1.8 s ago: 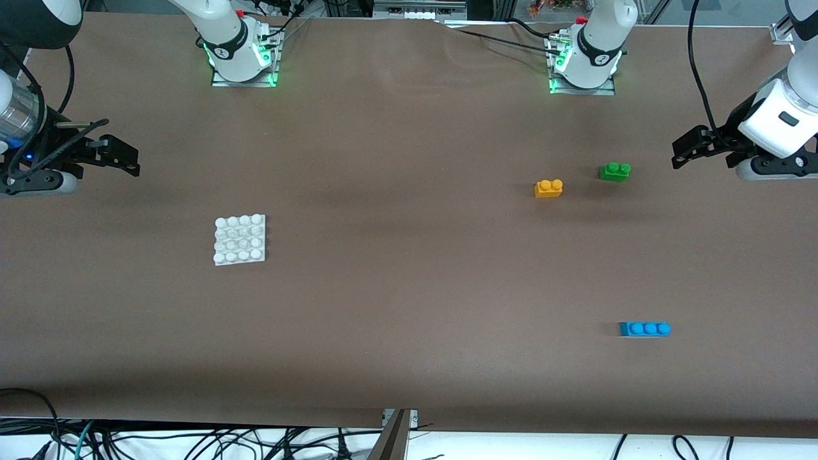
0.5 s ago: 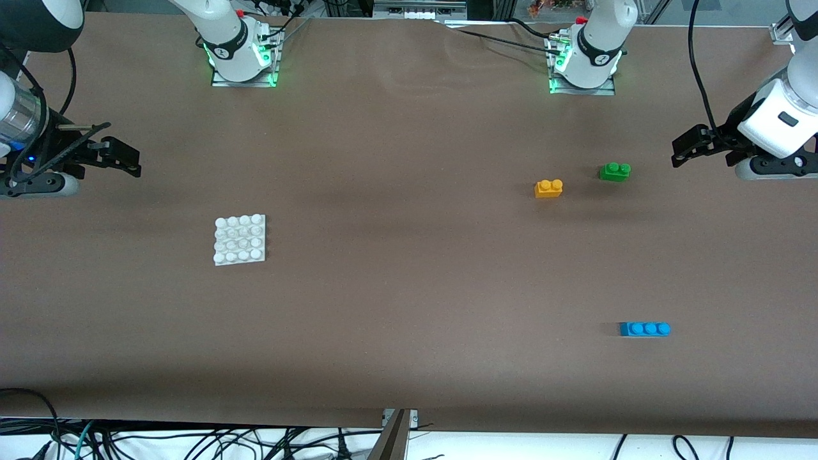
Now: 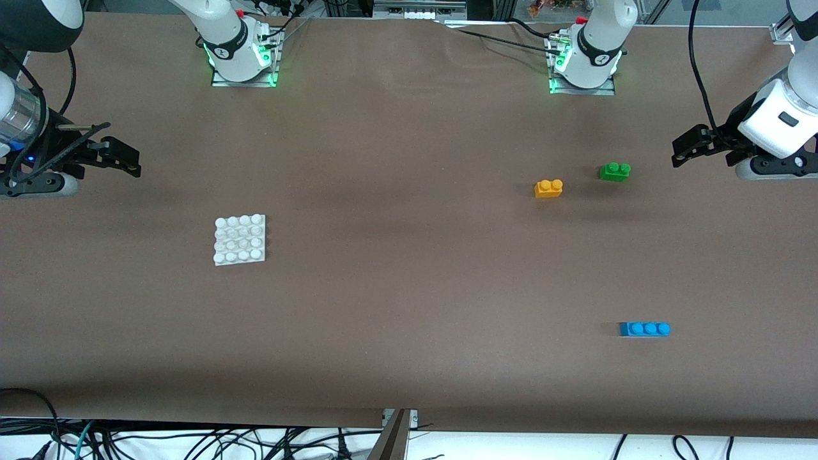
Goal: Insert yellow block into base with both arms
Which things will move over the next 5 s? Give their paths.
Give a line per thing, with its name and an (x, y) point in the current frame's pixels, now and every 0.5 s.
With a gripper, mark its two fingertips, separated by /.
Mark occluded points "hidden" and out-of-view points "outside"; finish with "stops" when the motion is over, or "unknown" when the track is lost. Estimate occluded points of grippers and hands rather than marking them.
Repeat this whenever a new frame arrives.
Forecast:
robot's right gripper: (86, 174)/(137, 172) (86, 174)/(137, 172) (85, 174)/(136, 172) (84, 174)/(136, 173) (83, 174)/(135, 173) (83, 174)/(135, 173) (83, 174)/(134, 173) (86, 182)/(136, 181) (102, 198)/(150, 197) (130, 220)/(174, 218) (165, 235)/(204, 233)

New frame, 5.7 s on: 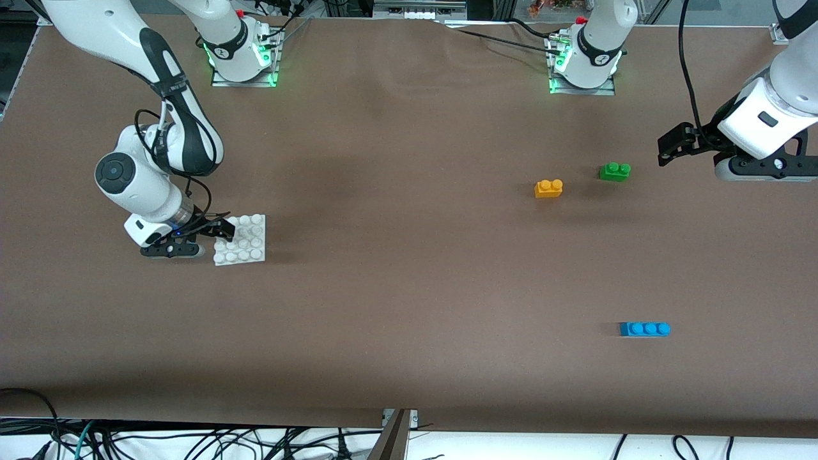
white studded base: (240, 239) (240, 239) (240, 239) (243, 239) (248, 240) (270, 241) (317, 239) (368, 226) (400, 220) (424, 216) (444, 210)
robot's left gripper: (662, 161)/(711, 162) (662, 161)/(712, 162) (664, 161)/(714, 162) (652, 158)/(702, 161) (651, 158)/(701, 160) (642, 156)/(693, 160) (640, 155)/(691, 159) (637, 155)/(688, 159) (655, 160)/(705, 162) stops
robot's right gripper: (195, 239)/(229, 238) (202, 244)/(235, 244) (209, 243)/(238, 245) (216, 244)/(238, 245) (218, 245)/(238, 245) (242, 247)/(260, 248) (293, 242)/(310, 245) (348, 230)/(365, 234) (381, 221)/(399, 223) (403, 218)/(420, 221) (423, 210)/(441, 213)

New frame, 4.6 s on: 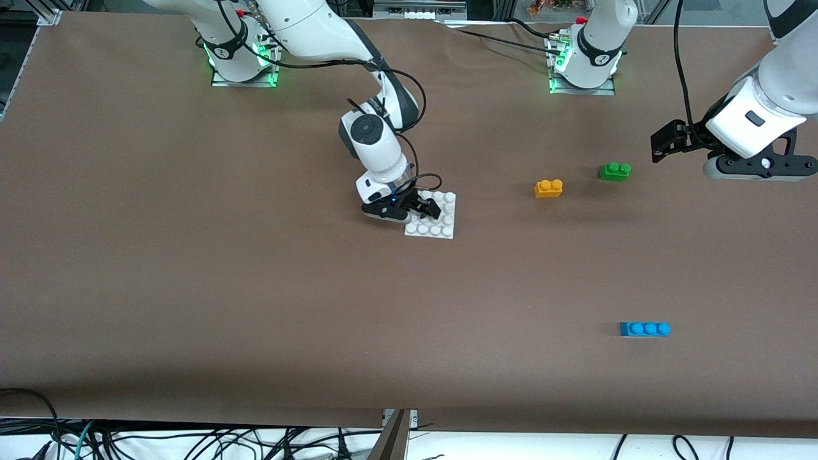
white studded base: (431, 215) (450, 208) (457, 201) stops
robot's left gripper: (655, 158)/(706, 159) (657, 157)/(707, 159) (657, 157)/(707, 158) (657, 157)/(707, 158) (658, 157)/(708, 159) (656, 158)/(705, 159) (640, 161)/(687, 163) (603, 174)/(644, 177) (547, 173)/(585, 177) (541, 180)/(575, 182) (532, 187)/(564, 190)
robot's right gripper: (408, 217)/(426, 220) (428, 207)/(446, 210) (435, 201)/(453, 203) (412, 211)/(442, 217) (294, 222)/(337, 225) (194, 189)/(242, 190) (159, 164)/(205, 163) (143, 147)/(191, 146) (140, 149)/(188, 148) (118, 145)/(168, 145) (119, 145)/(168, 146)

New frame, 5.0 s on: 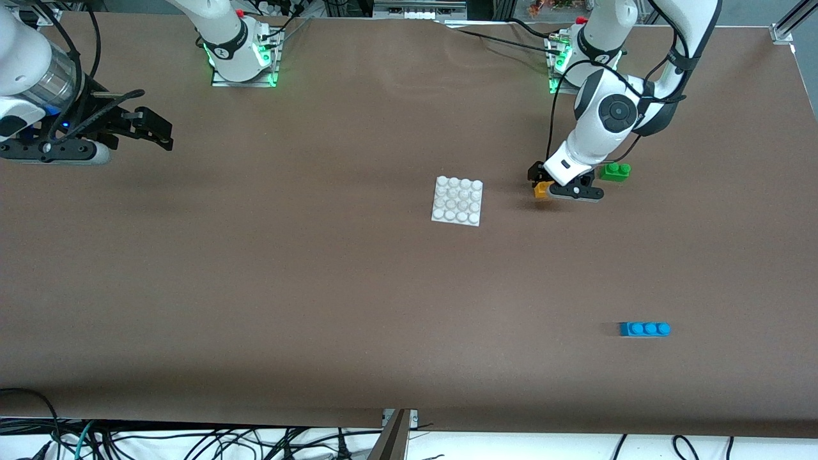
yellow block: (548, 189) (547, 189) (546, 189) hidden hidden hidden (471, 191) (461, 191) stops
robot's left gripper: (532, 187)/(564, 190) (531, 186)/(563, 190) (535, 188)/(556, 190) (538, 188)/(558, 190) (535, 187)/(559, 189) (475, 187)/(498, 192) (454, 183)/(476, 189) (447, 187)/(469, 192) (446, 187)/(466, 192) (444, 188)/(477, 194) (486, 189)/(526, 191)

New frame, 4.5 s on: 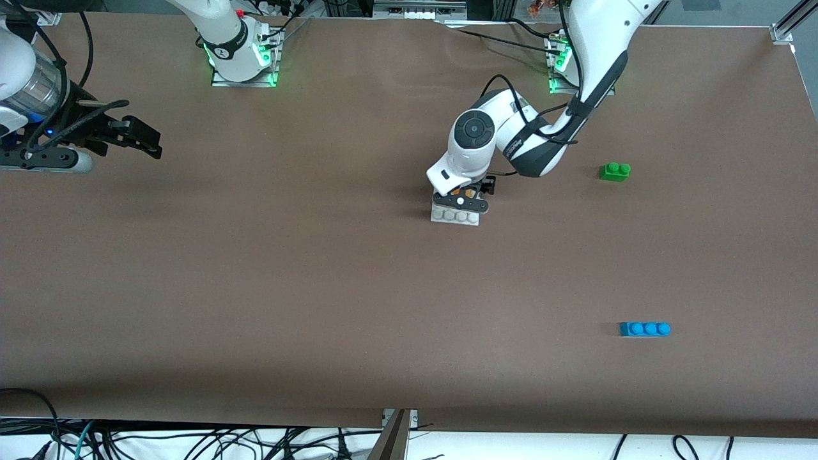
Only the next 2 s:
robot's left gripper: (444, 188)/(477, 194) (485, 189)/(525, 191) (587, 206)/(634, 209) (652, 194)/(702, 197) (651, 181)/(699, 185)

